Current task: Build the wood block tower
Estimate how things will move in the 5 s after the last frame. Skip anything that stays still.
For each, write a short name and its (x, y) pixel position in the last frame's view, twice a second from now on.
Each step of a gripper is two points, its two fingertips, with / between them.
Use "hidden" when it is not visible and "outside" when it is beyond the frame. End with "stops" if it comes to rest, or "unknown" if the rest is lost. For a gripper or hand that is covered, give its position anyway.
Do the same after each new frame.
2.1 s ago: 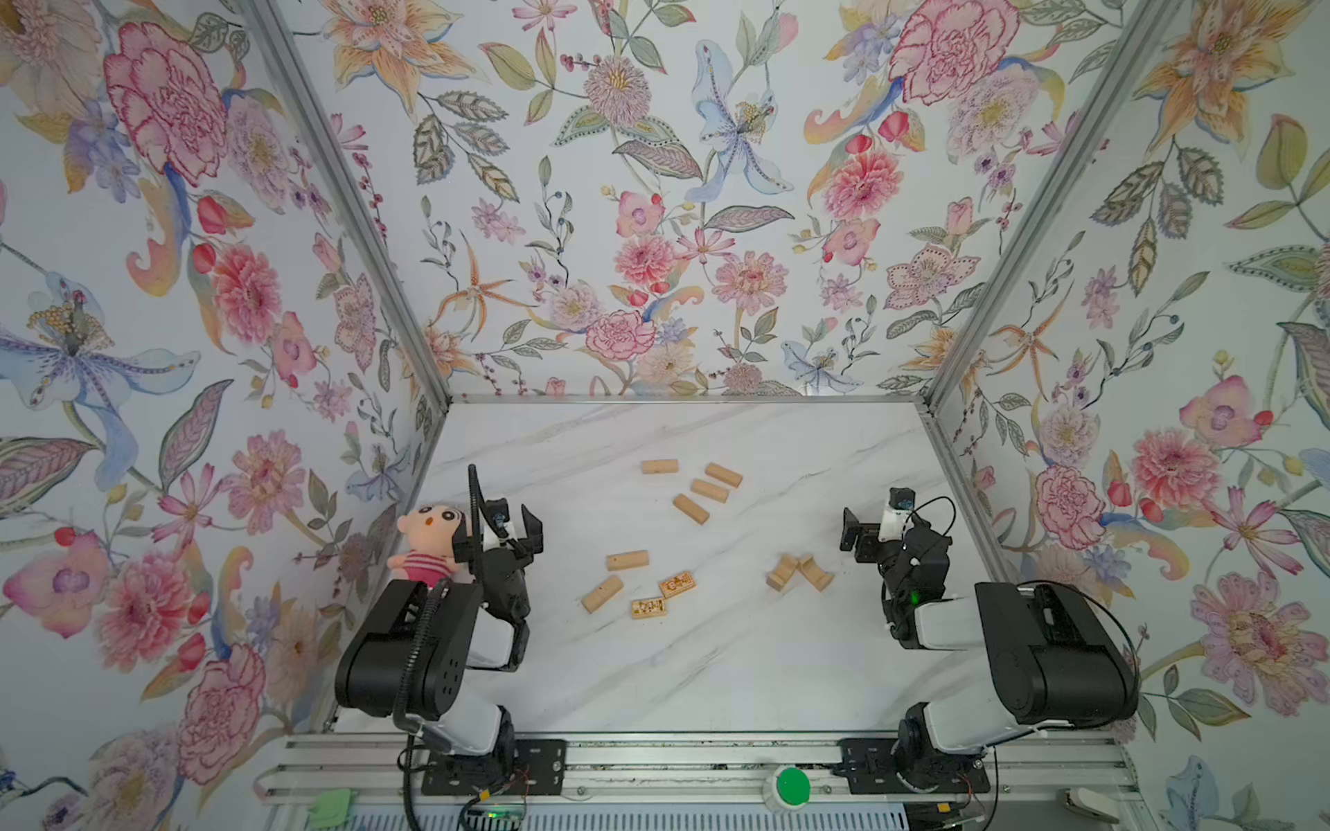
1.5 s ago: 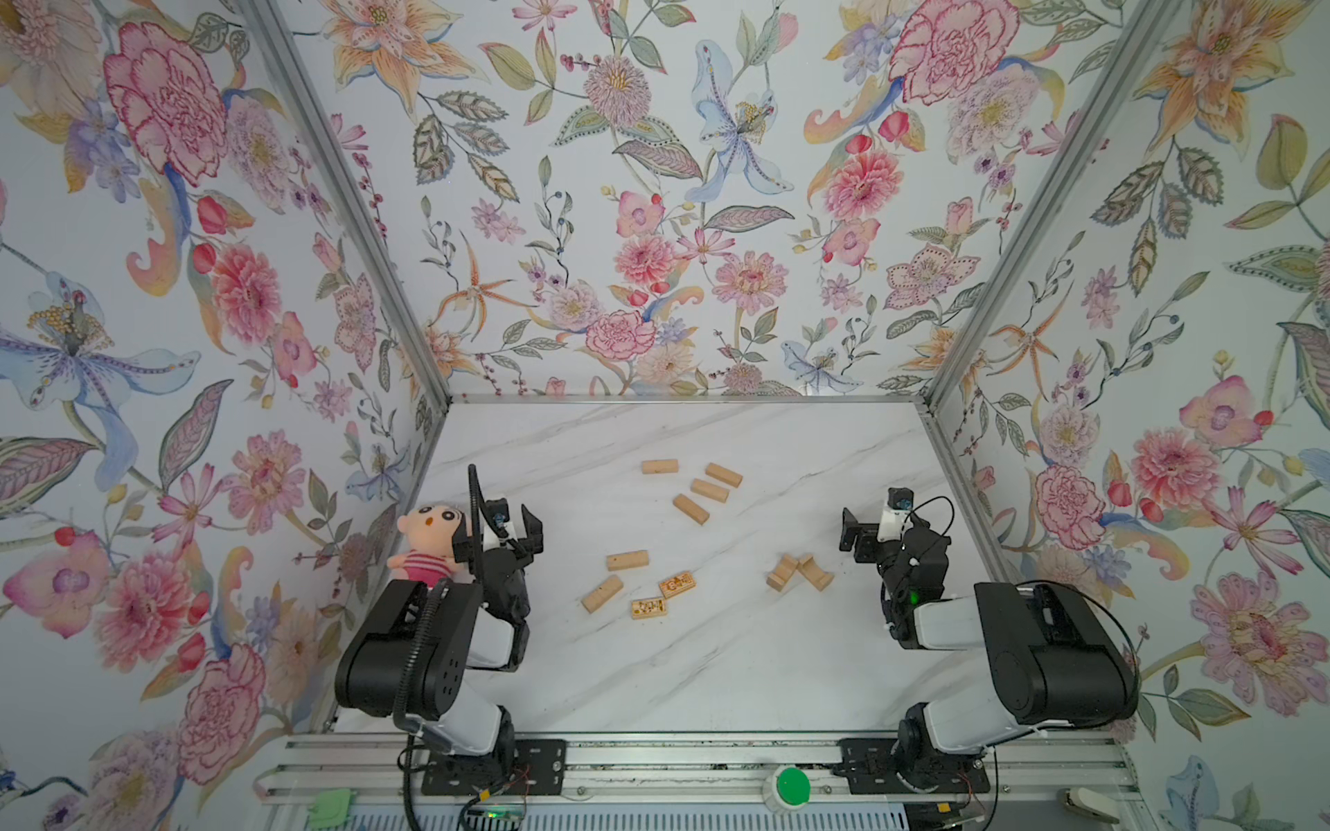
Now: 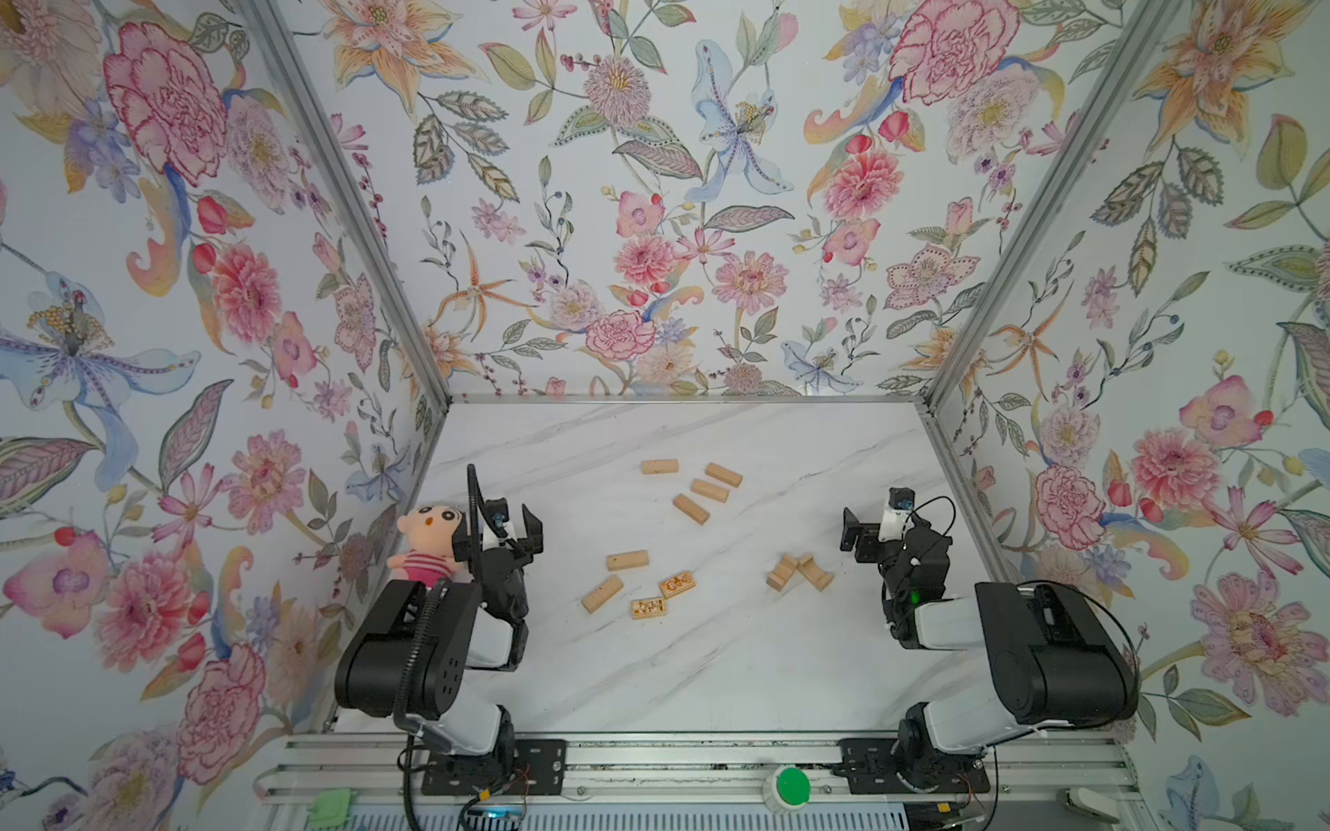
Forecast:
robot's left gripper: (466, 515)/(523, 507) (466, 515)/(523, 507) (466, 514)/(523, 506) (465, 510)/(522, 503) (483, 473)/(543, 468) (600, 466)/(657, 482) (645, 475)/(698, 501) (650, 481)/(700, 510) (649, 480)/(699, 510) (647, 482)/(696, 514) (640, 487)/(690, 518)
robot's right gripper: (846, 511)/(897, 512) (846, 511)/(897, 512) (846, 511)/(897, 512) (850, 502)/(902, 504) (824, 434)/(876, 442) (753, 453)/(786, 455) (727, 449)/(752, 449) (716, 466)/(742, 463) (710, 467)/(737, 464) (713, 475)/(732, 472) (732, 486)/(742, 485)

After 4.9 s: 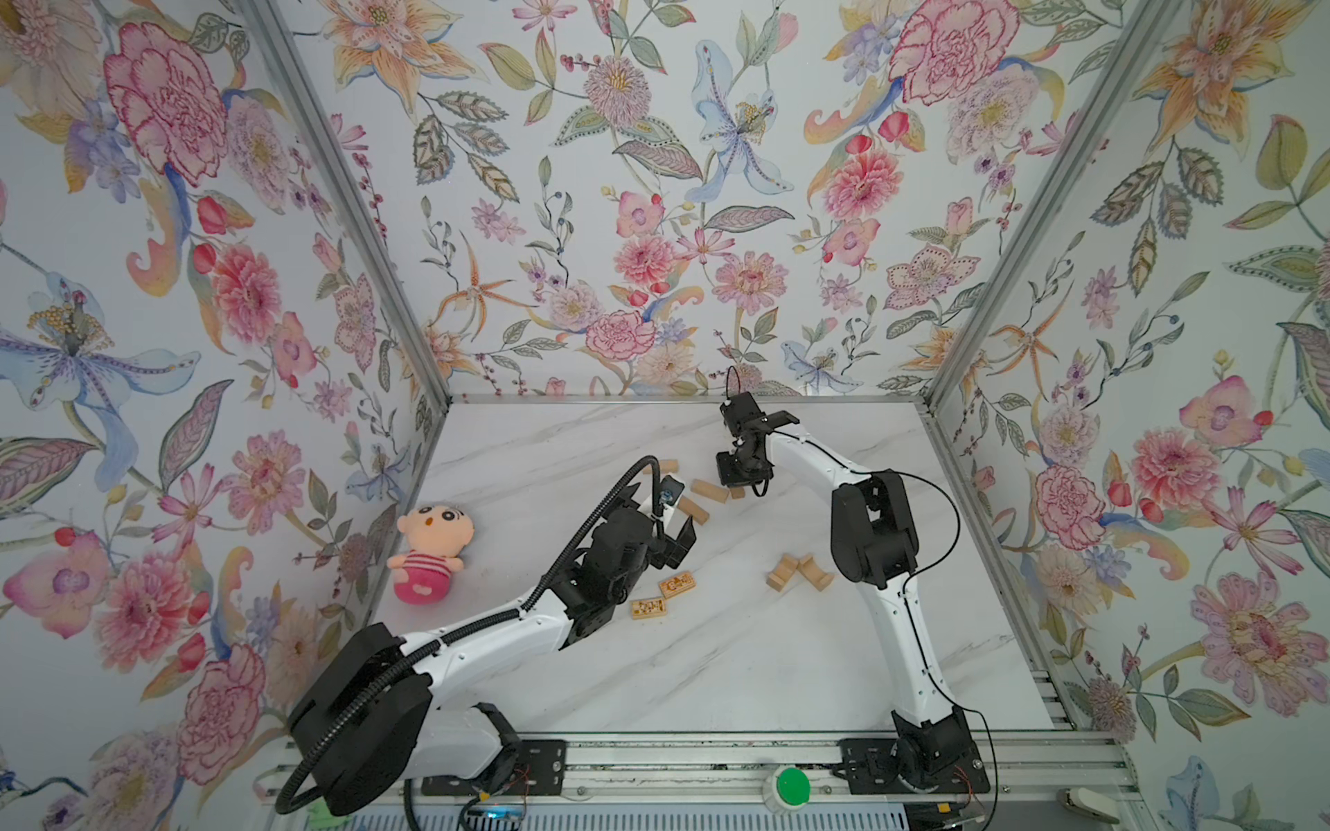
plain wood block: (731, 484) (745, 502) stops
plain wood block: (709, 490) (709, 490) (709, 490) (709, 490) (709, 490) (709, 490) (709, 490) (710, 491) (712, 492) (730, 496) (754, 502)
robot's left gripper: (641, 487)/(690, 518) (636, 500)/(687, 530) (637, 511)/(689, 539) (636, 515)/(687, 543) (636, 513)/(688, 542) (634, 513)/(685, 543) (642, 513)/(691, 545) (643, 511)/(693, 543) (643, 510)/(693, 542) (633, 510)/(685, 541) (639, 522)/(689, 554)
robot's right gripper: (727, 482)/(737, 481) (743, 506)/(754, 505) (741, 507)/(752, 506) (733, 499)/(754, 498) (713, 473)/(733, 471) (697, 485)/(716, 480) (699, 487)/(717, 483) (698, 492)/(719, 486) (708, 490)/(718, 487) (720, 471)/(731, 468) (753, 497)/(763, 495)

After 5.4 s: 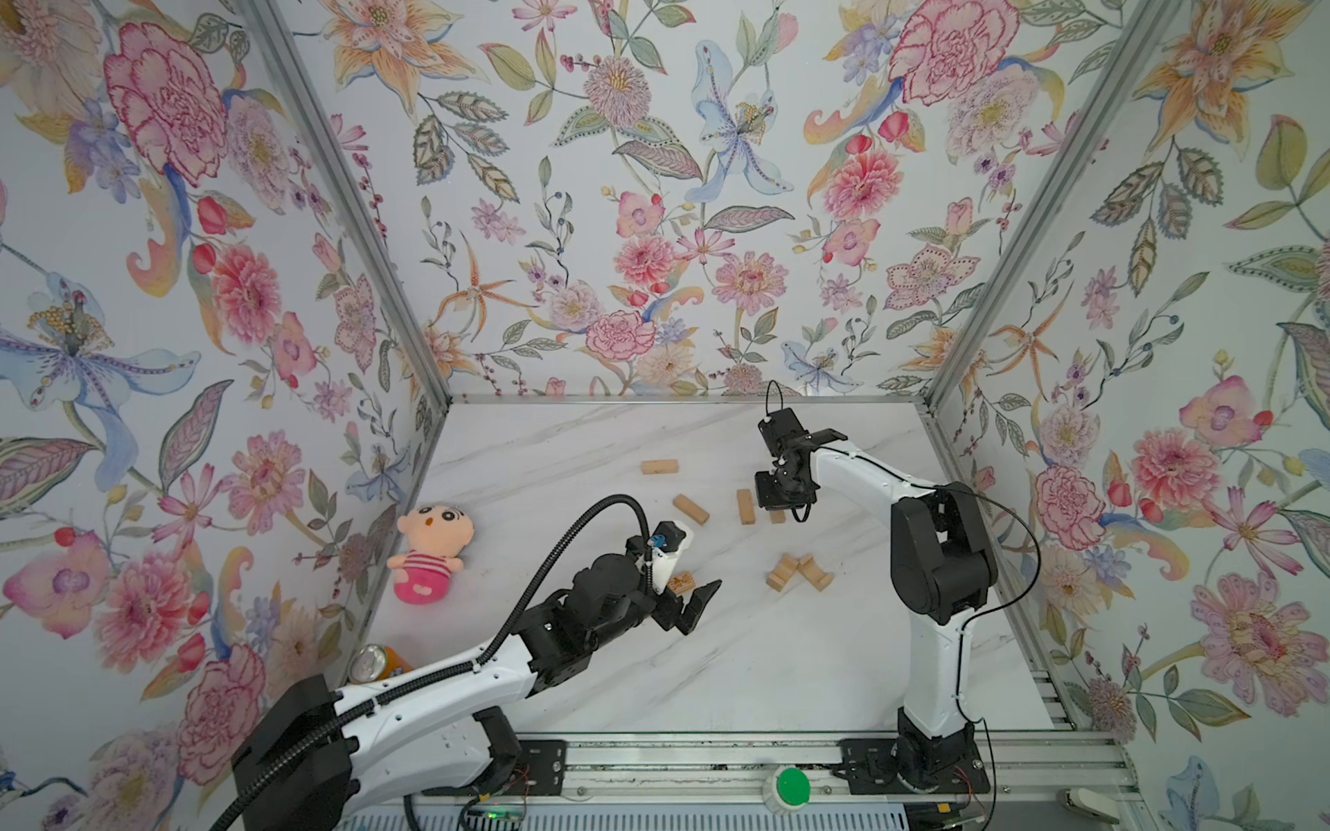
robot's right gripper: (767, 504)/(778, 503) (759, 499)/(770, 499) (753, 500)/(766, 501) (751, 501)/(769, 501) (747, 491)/(778, 491) (732, 497)/(772, 495) (730, 495)/(771, 495) (730, 495)/(771, 495) (729, 493)/(769, 494) (731, 497)/(770, 497) (734, 504)/(768, 505)

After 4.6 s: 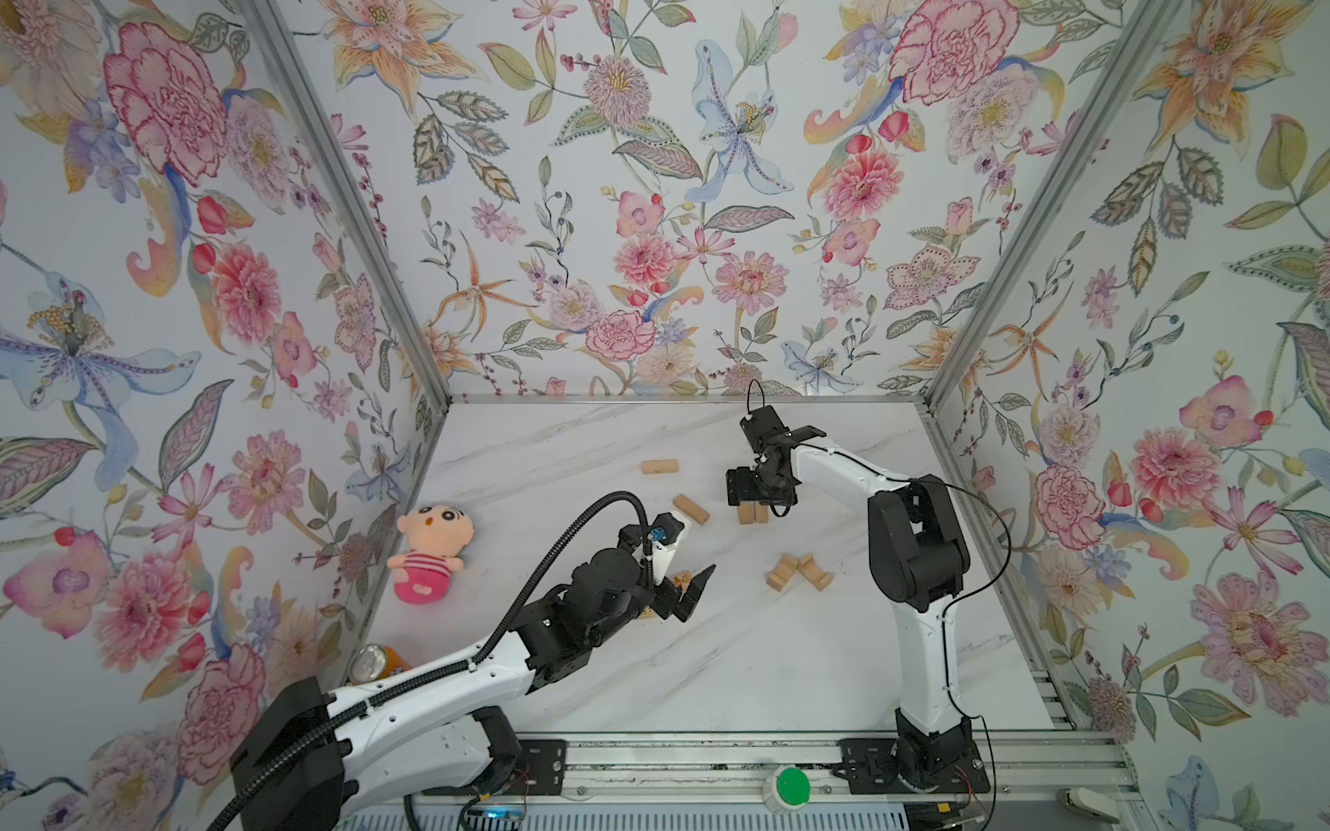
robot's left gripper: (666, 529)/(714, 569) (667, 530)/(714, 570) (662, 533)/(709, 573) (659, 535)/(706, 575) (654, 532)/(701, 571) (650, 532)/(699, 571) (635, 540)/(685, 576) (621, 545)/(672, 577) stops
robot's right gripper: (731, 500)/(770, 500) (735, 506)/(767, 507) (739, 503)/(761, 503) (733, 496)/(755, 497) (720, 493)/(749, 494) (715, 476)/(747, 475) (665, 504)/(697, 495) (664, 521)/(708, 517) (663, 514)/(710, 521) (657, 502)/(700, 511) (657, 483)/(691, 487)

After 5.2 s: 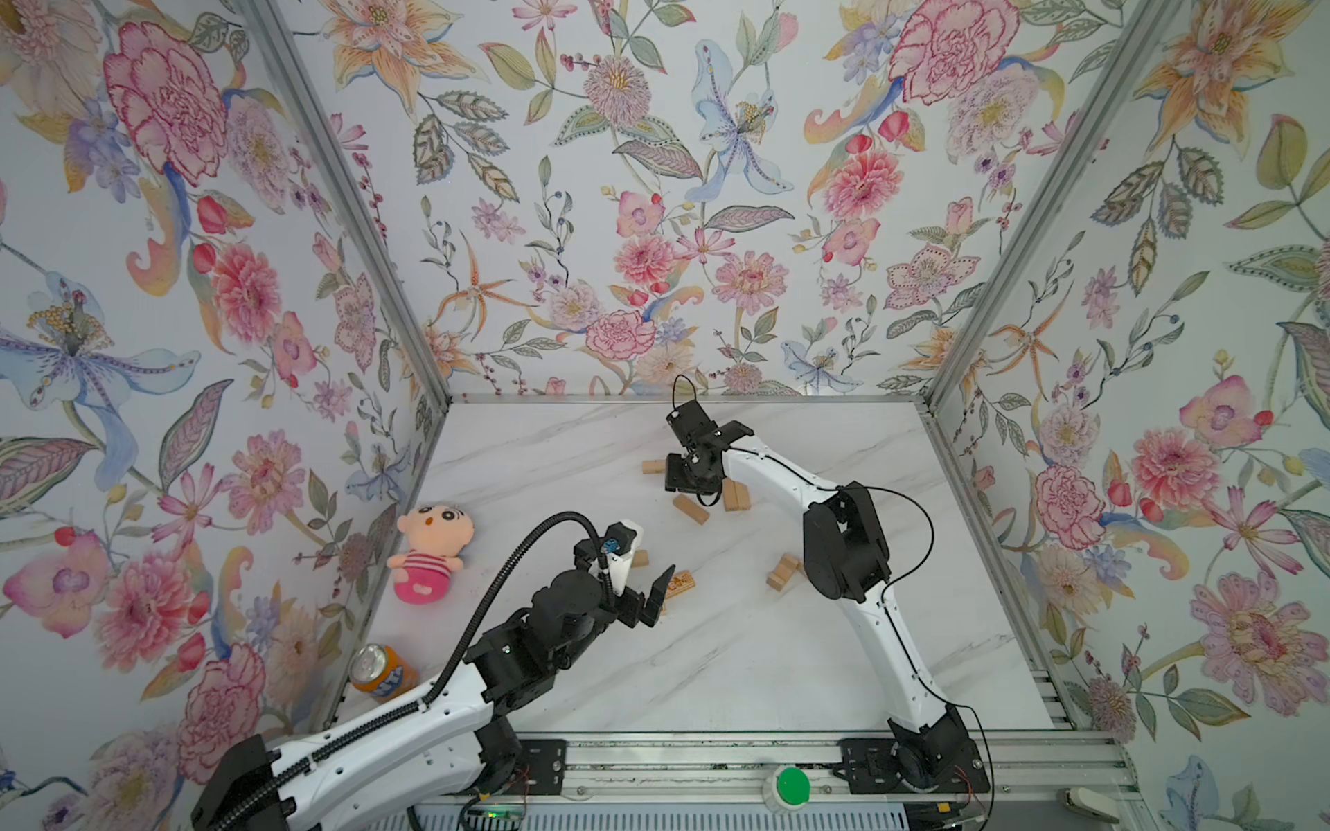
plain wood block: (690, 509) (690, 509) (690, 510) (690, 511) (692, 511) (692, 511) (692, 511) (692, 511) (692, 510) (701, 495) (720, 473)
robot's right gripper: (667, 484)/(690, 486) (673, 484)/(694, 487) (656, 496)/(677, 498) (644, 503)/(677, 502) (660, 487)/(703, 474) (662, 513)/(701, 495) (667, 516)/(707, 498) (671, 520)/(707, 504) (674, 518)/(704, 505) (680, 508)/(712, 497) (709, 472)/(743, 468)

